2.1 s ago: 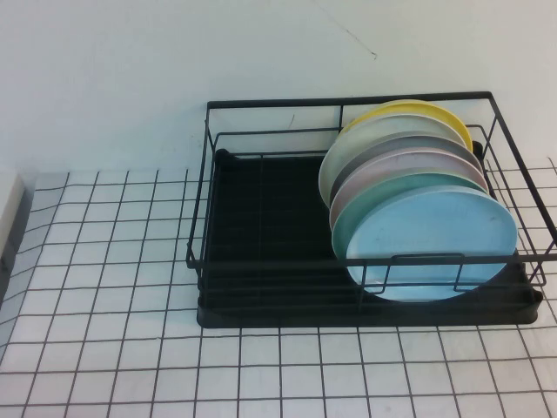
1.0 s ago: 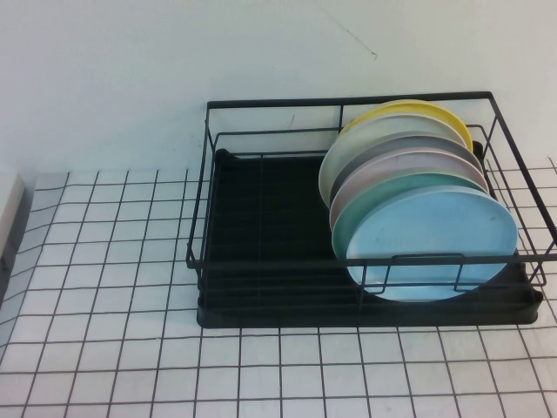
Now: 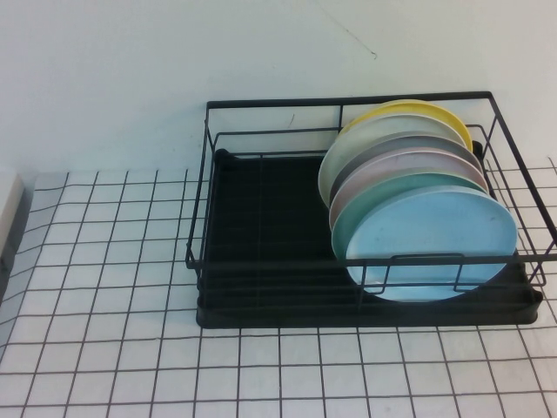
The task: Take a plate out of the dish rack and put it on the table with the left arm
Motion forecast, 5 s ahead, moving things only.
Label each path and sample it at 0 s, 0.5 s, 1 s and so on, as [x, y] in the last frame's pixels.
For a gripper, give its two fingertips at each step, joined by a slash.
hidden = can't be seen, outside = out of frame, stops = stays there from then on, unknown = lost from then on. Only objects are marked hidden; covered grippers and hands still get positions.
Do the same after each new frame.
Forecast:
light blue plate: [432, 244] [432, 244] [432, 244] [432, 244] [436, 243] [437, 243] [437, 240] [437, 239] [435, 243] [437, 236] [426, 208]
robot's left gripper: outside outside [196, 108]/[196, 108] [343, 188]/[350, 196] [365, 184]/[388, 214] [411, 174]/[434, 205] [415, 203]/[435, 235] [421, 167]/[442, 197] [411, 195]/[427, 223] [410, 197]/[413, 203] [420, 100]/[422, 102]

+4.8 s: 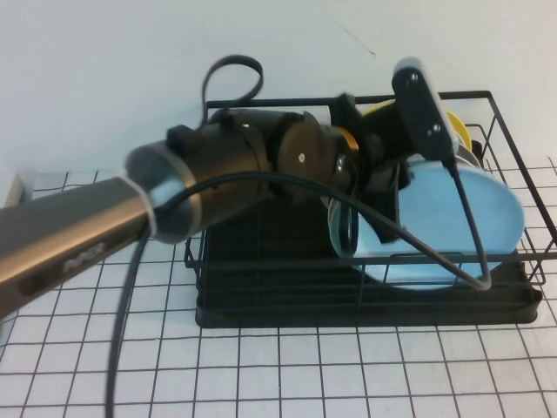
light blue plate: [439, 226] [408, 181] [388, 201] [386, 318] [387, 388] [393, 388] [395, 391] stops
robot's left gripper: [412, 171]/[414, 175] [413, 36]/[415, 38] [296, 182]/[298, 183] [311, 316]/[313, 316] [325, 356]/[327, 356] [335, 354]/[337, 354] [329, 340]/[357, 349] [309, 239]/[310, 239] [191, 151]/[192, 151] [182, 162]/[182, 162] [124, 193]/[124, 193]

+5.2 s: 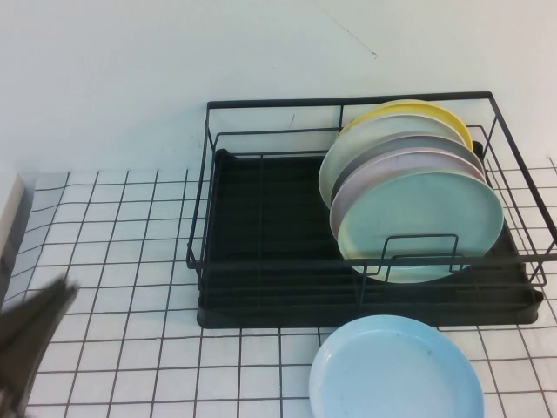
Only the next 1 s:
robot's left gripper: [77, 278]/[77, 278] outside outside

